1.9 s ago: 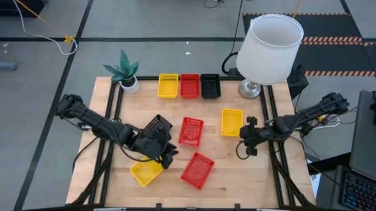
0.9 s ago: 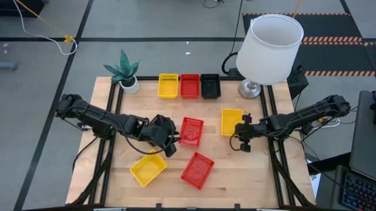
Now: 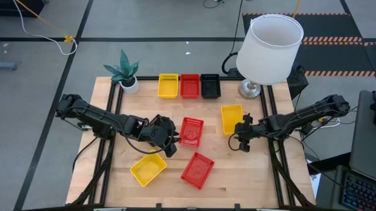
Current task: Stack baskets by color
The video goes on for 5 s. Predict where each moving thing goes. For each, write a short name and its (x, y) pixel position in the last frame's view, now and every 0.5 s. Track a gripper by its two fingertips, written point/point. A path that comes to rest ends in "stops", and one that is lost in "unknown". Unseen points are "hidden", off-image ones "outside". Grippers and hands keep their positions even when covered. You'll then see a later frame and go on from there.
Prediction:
yellow plastic basket: (232, 120) (232, 120) (233, 121) (226, 120) (210, 117) (206, 117) (203, 117) (200, 118) stops
robot's left gripper: (179, 134)/(181, 139) (179, 137)/(181, 142) (179, 135)/(181, 140) (186, 134)/(187, 139) (192, 121)/(194, 133) (186, 119)/(187, 131) (193, 122)/(193, 134) (197, 122)/(197, 132) (197, 124)/(196, 133) (200, 126)/(200, 131) (199, 128)/(199, 129)
robot's right gripper: (233, 137)/(234, 133) (230, 136)/(231, 131) (234, 136)/(235, 132) (227, 133)/(227, 133) (213, 130)/(213, 130) (203, 128)/(203, 128) stops

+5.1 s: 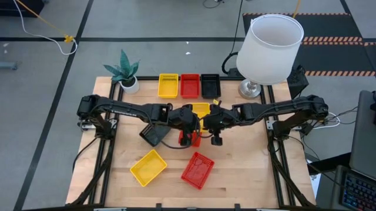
yellow plastic basket: (199, 117) (201, 118) (198, 112) (186, 94) (174, 82) (165, 74) (161, 68) (159, 63) (162, 67) (164, 71) (166, 75)
robot's left gripper: (199, 129)/(199, 129) (199, 129)/(199, 130) (195, 124)/(195, 124) (182, 109)/(182, 110) (172, 96)/(172, 96) (164, 90)/(164, 90) (161, 83)/(161, 83) (158, 77)/(158, 77) (162, 80)/(162, 80) (165, 85)/(165, 85) (164, 86)/(164, 86)
robot's right gripper: (202, 128)/(202, 127) (200, 126)/(201, 119) (210, 118)/(211, 111) (215, 112)/(217, 105) (216, 113)/(218, 106) (216, 117)/(218, 110) (216, 115)/(218, 109) (216, 114)/(218, 108) (216, 111)/(218, 105) (216, 109)/(218, 103) (216, 108)/(218, 102)

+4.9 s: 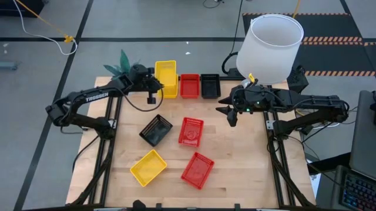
yellow plastic basket: (166, 74) (168, 77) (169, 80) (169, 81) (168, 83) stops
robot's left gripper: (164, 86)/(164, 86) (167, 88)/(167, 89) (166, 92)/(166, 92) (166, 92)/(166, 92) (166, 91)/(166, 93) (165, 88)/(165, 94) (163, 82)/(166, 90) (159, 94)/(165, 97) (162, 117)/(166, 121) (160, 134)/(165, 139) (161, 134)/(164, 141)
robot's right gripper: (216, 108)/(218, 102) (216, 108)/(219, 102) (216, 108)/(219, 102) (215, 107)/(218, 101) (215, 104)/(218, 98) (215, 104)/(218, 98) (215, 104)/(218, 98) (214, 108)/(217, 103) (216, 124)/(217, 118) (221, 135)/(221, 129) (209, 160)/(210, 153)

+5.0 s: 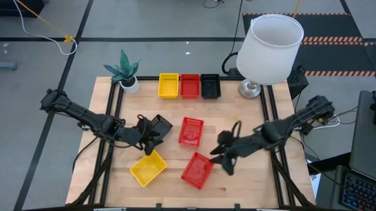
red plastic basket: (191, 131) (191, 131) (191, 131) (191, 131) (191, 131) (192, 132) (190, 131) (191, 125) (196, 106) (196, 83) (191, 66)
robot's left gripper: (161, 134)/(164, 141) (159, 142)/(161, 150) (158, 144)/(160, 151) (158, 142)/(160, 150) (158, 142)/(160, 149) (158, 140)/(161, 147) (159, 137)/(162, 144) (159, 136)/(162, 142) (157, 133)/(162, 138) stops
robot's right gripper: (209, 160)/(210, 153) (191, 160)/(194, 154) (192, 139)/(193, 132) (190, 145)/(191, 139) (193, 148)/(193, 142) (191, 148)/(191, 144) (191, 145)/(191, 145) (194, 136)/(194, 136) (199, 116)/(199, 116) (200, 96)/(200, 96) (193, 79)/(193, 79)

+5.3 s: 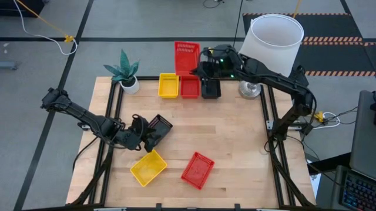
red plastic basket: (187, 59) (189, 60) (190, 67) (190, 77) (188, 82) (189, 84) stops
robot's right gripper: (190, 72)/(190, 72) (192, 73)/(192, 72) (192, 78)/(192, 78) (193, 88)/(193, 87) (190, 92)/(190, 91) (191, 89)/(191, 89) (193, 93)/(193, 93) (192, 93)/(192, 92) (192, 95)/(192, 92) (189, 98)/(190, 94) (192, 100)/(192, 100)

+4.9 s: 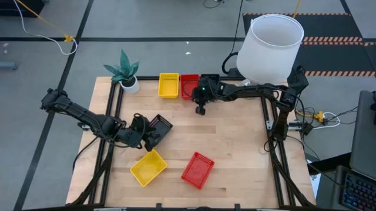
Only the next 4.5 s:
robot's left gripper: (156, 129)/(161, 135) (157, 129)/(161, 135) (157, 129)/(161, 135) (157, 129)/(161, 135) (157, 129)/(161, 135) (157, 133)/(160, 140) (154, 139)/(157, 146) (153, 143)/(154, 151) (148, 157)/(146, 166) (137, 179)/(132, 188)
robot's right gripper: (192, 100)/(192, 100) (193, 102)/(193, 102) (193, 100)/(193, 100) (192, 96)/(192, 96) (190, 97)/(190, 97) (192, 96)/(192, 96) (200, 109)/(200, 109) (204, 123)/(204, 123) (205, 128)/(205, 128) (205, 129)/(205, 129)

